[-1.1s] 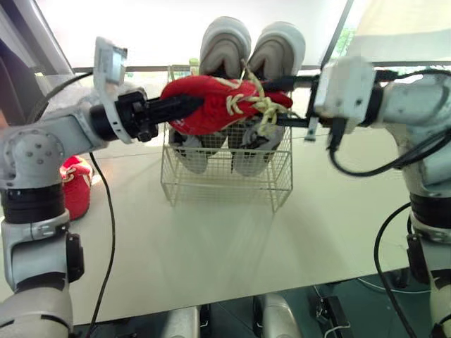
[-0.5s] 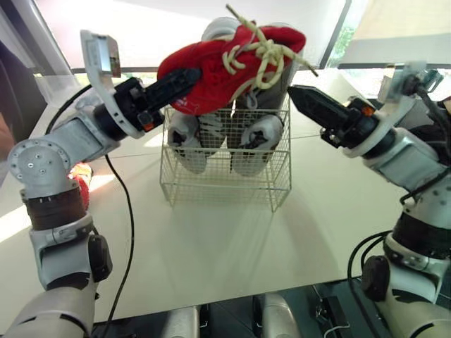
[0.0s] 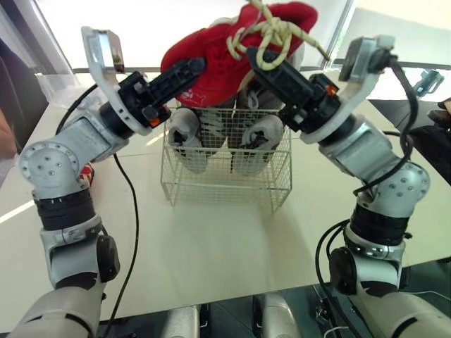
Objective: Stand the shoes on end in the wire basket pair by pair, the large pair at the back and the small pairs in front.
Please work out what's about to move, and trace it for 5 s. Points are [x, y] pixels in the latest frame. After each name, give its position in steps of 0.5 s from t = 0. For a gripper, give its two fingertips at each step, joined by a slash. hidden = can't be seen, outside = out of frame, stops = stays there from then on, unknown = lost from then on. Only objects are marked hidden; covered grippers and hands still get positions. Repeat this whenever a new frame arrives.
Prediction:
red shoe with yellow laces: [235, 54] [235, 49] [247, 90] [259, 131] [268, 163] [271, 162] stops
red shoe with yellow laces: [71, 188] [71, 188] [71, 188] [71, 188] [71, 188] [71, 188] [71, 188] [70, 188] [92, 170] [146, 124] [191, 94]
left gripper: [206, 62]/[198, 73] [209, 62]/[201, 73] [201, 81]/[191, 84] [193, 100]/[180, 95] [187, 116]/[172, 104] [158, 122]/[136, 112] outside outside [91, 159]/[91, 150] [142, 111]/[146, 97] [184, 80]/[190, 62]
right gripper: [248, 49]/[254, 70] [237, 49]/[246, 63] [250, 94]/[256, 95] [263, 139]/[267, 127] [274, 179]/[274, 152] [303, 163]/[309, 122] [292, 140]/[295, 89] [274, 138]/[272, 79] [276, 139]/[277, 81] [276, 138]/[280, 83] [275, 136]/[280, 83]

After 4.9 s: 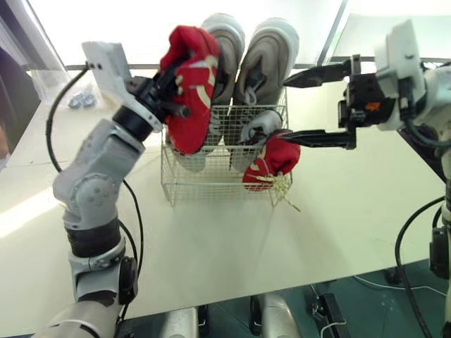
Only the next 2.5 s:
red shoe with yellow laces: [190, 88] [195, 116] [201, 144] [191, 159] [184, 163] [182, 163]
left gripper: [183, 73]/[190, 55] [189, 105]/[189, 89] [195, 137]/[188, 123] [183, 156]/[154, 142] [178, 169]/[143, 156] [180, 180]/[153, 170]
right gripper: [277, 137]/[282, 84] [270, 134]/[273, 80] [262, 131]/[263, 76] [258, 130]/[259, 75] [255, 131]/[256, 77] [254, 134]/[254, 81]

